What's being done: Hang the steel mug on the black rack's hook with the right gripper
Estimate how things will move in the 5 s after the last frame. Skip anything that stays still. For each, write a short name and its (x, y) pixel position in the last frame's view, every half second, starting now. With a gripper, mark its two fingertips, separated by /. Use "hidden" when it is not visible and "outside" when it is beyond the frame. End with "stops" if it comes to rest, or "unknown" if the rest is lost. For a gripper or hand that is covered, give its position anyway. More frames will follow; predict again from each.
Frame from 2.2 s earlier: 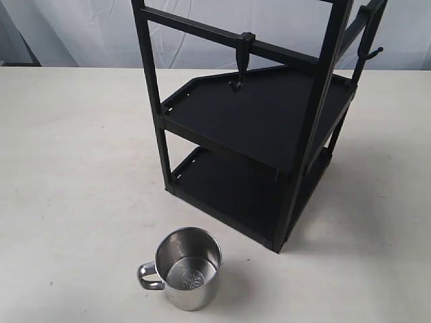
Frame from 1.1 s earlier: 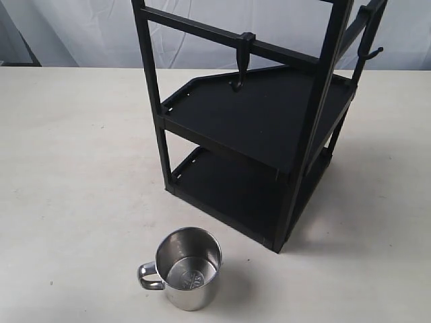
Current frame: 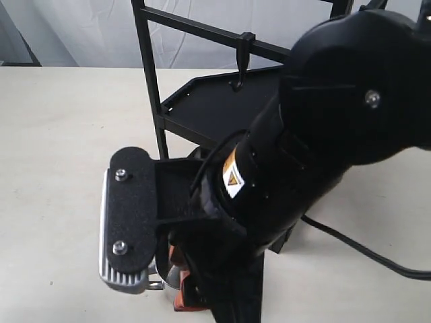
steel mug: (187, 269) (187, 269) (187, 269) (184, 274) (167, 280) (136, 265) (137, 210) (180, 162) (226, 144) (228, 143) (240, 142)
robot's right gripper: (183, 310)/(179, 257) outside/(178, 278) outside/(181, 282) outside/(184, 292) outside/(168, 321) (107, 271)/(110, 268) (111, 210)/(115, 209) (193, 130)/(197, 131) (211, 120)/(214, 121) (211, 117)/(215, 119) (223, 123)/(226, 124)

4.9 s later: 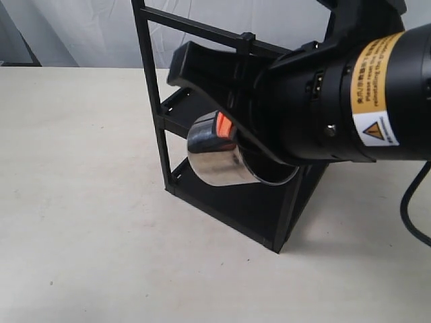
steel mug: (240, 142) (240, 144) (237, 150) (236, 152) (235, 149) (234, 144) (234, 140) (237, 137) (239, 138) (245, 134) (253, 129)
black rack with hooks: (256, 122) (256, 122) (258, 124) (259, 125) (259, 125) (259, 125) (259, 125) (261, 123) (262, 124) (263, 122) (265, 120)
robot's right gripper: (223, 122)/(226, 124) (223, 125)/(227, 126) (216, 139)/(220, 140) (216, 139)/(219, 140) (215, 140)/(224, 143) (207, 134)/(239, 145) (280, 111)/(294, 116) (333, 41)/(333, 41) (315, 23)/(315, 23) outside outside

